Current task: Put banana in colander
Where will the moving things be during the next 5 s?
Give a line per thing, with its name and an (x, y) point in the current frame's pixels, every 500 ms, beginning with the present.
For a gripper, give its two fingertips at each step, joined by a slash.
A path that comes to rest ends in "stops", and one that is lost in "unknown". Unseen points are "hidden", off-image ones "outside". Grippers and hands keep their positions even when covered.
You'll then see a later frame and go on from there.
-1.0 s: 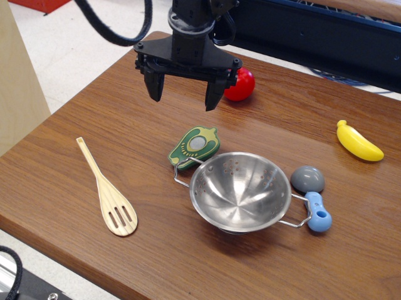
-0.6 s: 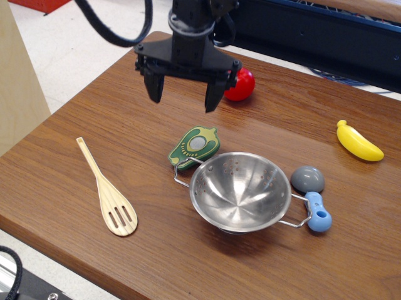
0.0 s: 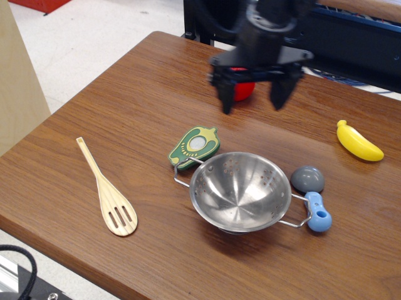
yellow toy banana: (358, 142) (358, 142) (358, 142) (359, 142) (364, 139) (360, 138) (333, 129) (246, 134) (224, 163) (233, 185) (239, 198)
black robot gripper: (226, 114)/(277, 110) (293, 126)/(337, 115) (356, 143)/(397, 127) (357, 150)/(389, 137) (360, 155)/(383, 144) (352, 156)/(375, 145) (323, 145)/(348, 135) (229, 151)/(259, 144) (205, 181)/(239, 178) (191, 164)/(241, 162) (182, 154)/(243, 153)

